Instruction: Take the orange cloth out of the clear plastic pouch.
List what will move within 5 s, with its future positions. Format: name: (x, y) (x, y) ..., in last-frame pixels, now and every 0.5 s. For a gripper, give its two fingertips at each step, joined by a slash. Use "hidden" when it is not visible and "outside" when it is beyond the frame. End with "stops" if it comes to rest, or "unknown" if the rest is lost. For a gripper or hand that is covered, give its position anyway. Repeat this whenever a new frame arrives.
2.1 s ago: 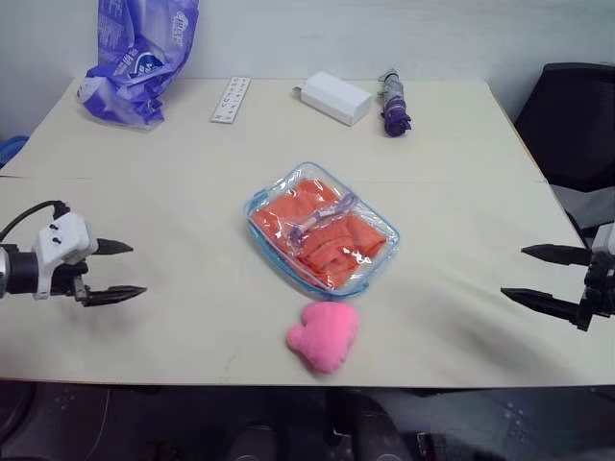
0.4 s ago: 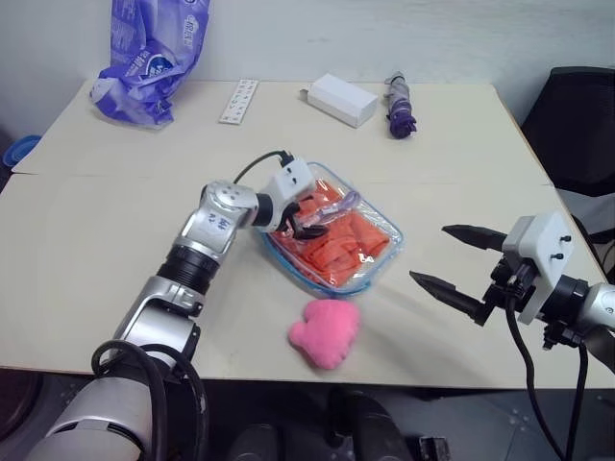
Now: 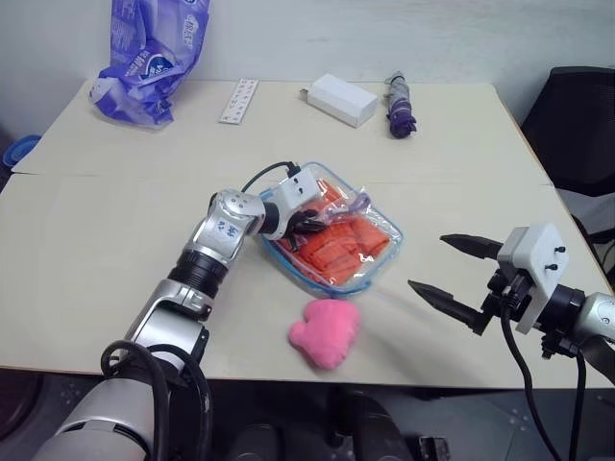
clear plastic pouch with blue trim: (328, 230) (313, 229) (335, 229) (338, 229) (335, 228) (333, 228) (330, 224) (322, 212) (314, 214) (312, 216) (308, 216)
orange cloth: (325, 230) (309, 230) (331, 230) (333, 230) (329, 229) (327, 229) (325, 225) (318, 212) (311, 215) stops
purple lanyard in clear wrapper: (338, 213) (203, 149) (106, 221) (125, 218) (142, 216) (156, 212) (169, 210) (198, 201) (217, 197) stops
pink plush keychain: (327, 332) (316, 331) (333, 332) (335, 332) (333, 332) (332, 331) (335, 330) (347, 321) (345, 317) stops
left gripper: (322, 221)/(326, 227) (203, 166)/(202, 172) (110, 235)/(111, 240) (104, 158)/(133, 187) (209, 174)/(216, 215) (271, 209)/(262, 235) (268, 226)/(268, 230) (274, 238)/(275, 242) (267, 245)/(271, 259) (288, 268)/(288, 298) (333, 312)/(325, 333)
right gripper: (439, 237)/(407, 280) (407, 229)/(385, 277) (377, 219)/(361, 269) (386, 223)/(369, 272) (401, 225)/(379, 273) (416, 226)/(388, 274) (417, 228)/(389, 274) (412, 239)/(387, 285) (413, 252)/(391, 299) (417, 259)/(398, 306) (406, 250)/(393, 297)

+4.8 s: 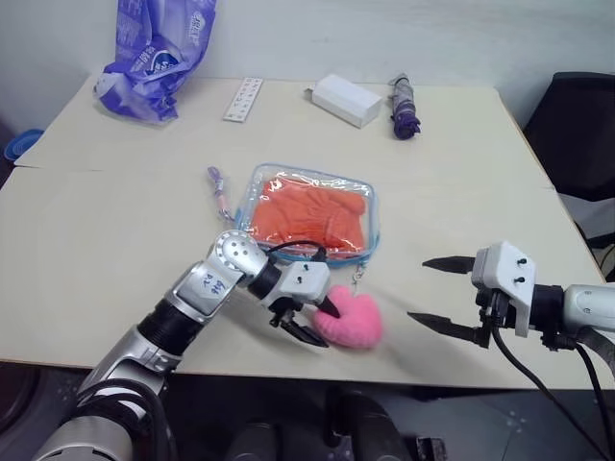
clear plastic pouch with blue trim: (309, 216) (307, 215) (304, 216) (318, 216) (328, 221) (331, 222) (334, 221) (337, 220) (341, 220) (349, 221) (349, 221)
orange cloth: (307, 217) (306, 216) (304, 217) (316, 217) (326, 220) (329, 221) (331, 221) (333, 220) (337, 220) (344, 222) (343, 222)
purple lanyard in clear wrapper: (220, 193) (218, 193) (213, 194) (217, 194) (224, 190) (226, 189) (229, 189) (232, 188) stops
pink plush keychain: (348, 319) (346, 306) (325, 293) (239, 278) (182, 238) (195, 246) (203, 247) (210, 248) (221, 250) (241, 252) (242, 254)
left gripper: (340, 316)/(329, 347) (322, 305)/(320, 313) (301, 290)/(300, 299) (214, 276)/(213, 284) (156, 241)/(156, 247) (174, 251)/(182, 263) (223, 239)/(226, 256) (272, 227)/(271, 250) (298, 229)/(296, 241) (313, 225)/(314, 230) (318, 228)/(319, 231)
right gripper: (422, 264)/(406, 313) (381, 228)/(374, 274) (370, 241)/(368, 258) (381, 250)/(381, 254) (390, 257)/(392, 261) (400, 246)/(395, 270) (401, 263)/(391, 297) (402, 279)/(387, 323) (393, 274)/(378, 313) (361, 243)/(354, 264) (362, 238)/(355, 260)

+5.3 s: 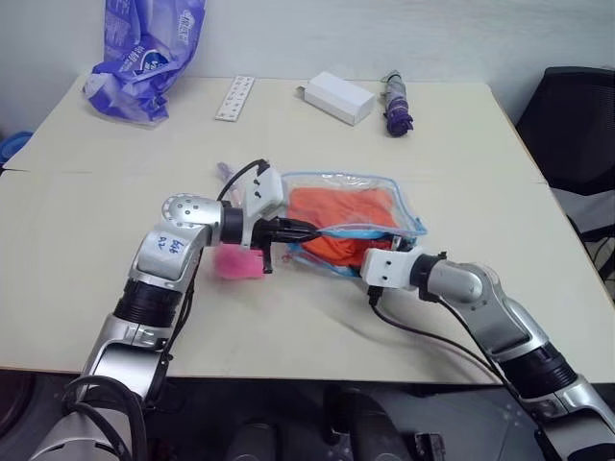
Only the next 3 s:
clear plastic pouch with blue trim: (348, 222) (349, 220) (351, 217) (361, 207) (356, 205) (338, 219) (331, 225)
orange cloth: (341, 223) (344, 220) (346, 216) (365, 222) (395, 281) (483, 289) (484, 243)
pink plush keychain: (239, 255) (240, 255) (241, 255) (264, 253) (275, 246) (257, 261) (249, 278)
left gripper: (320, 230)/(321, 234) (324, 233)/(325, 237) (329, 236)/(330, 240) (341, 198)/(342, 203) (316, 203)/(317, 207) (287, 230)/(289, 233) (283, 250)/(285, 254)
right gripper: (368, 239)/(360, 264) (354, 238)/(345, 261) (341, 235)/(334, 253) (350, 247)/(348, 254) (406, 310)/(408, 314) (504, 309)/(505, 315) (500, 268)/(499, 273)

